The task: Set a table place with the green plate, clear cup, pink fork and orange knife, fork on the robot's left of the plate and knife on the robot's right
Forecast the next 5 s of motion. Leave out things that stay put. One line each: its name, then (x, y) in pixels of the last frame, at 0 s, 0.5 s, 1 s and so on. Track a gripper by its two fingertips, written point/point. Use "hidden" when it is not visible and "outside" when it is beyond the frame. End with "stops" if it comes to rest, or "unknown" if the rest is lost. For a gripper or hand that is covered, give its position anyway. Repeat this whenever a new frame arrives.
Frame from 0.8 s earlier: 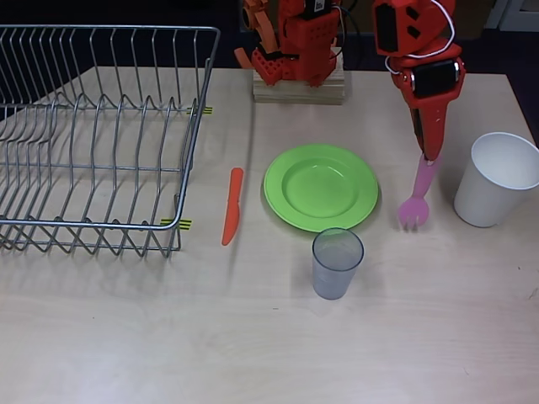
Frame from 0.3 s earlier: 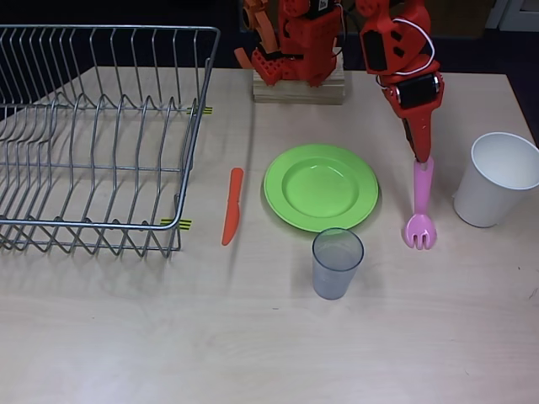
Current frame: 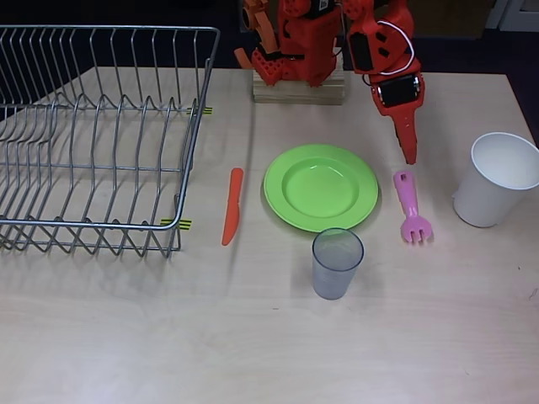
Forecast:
gripper: (409, 158)/(410, 163) (413, 136)/(413, 136) (330, 166)/(330, 166) (301, 150)/(301, 150) (299, 142)/(299, 142) stops

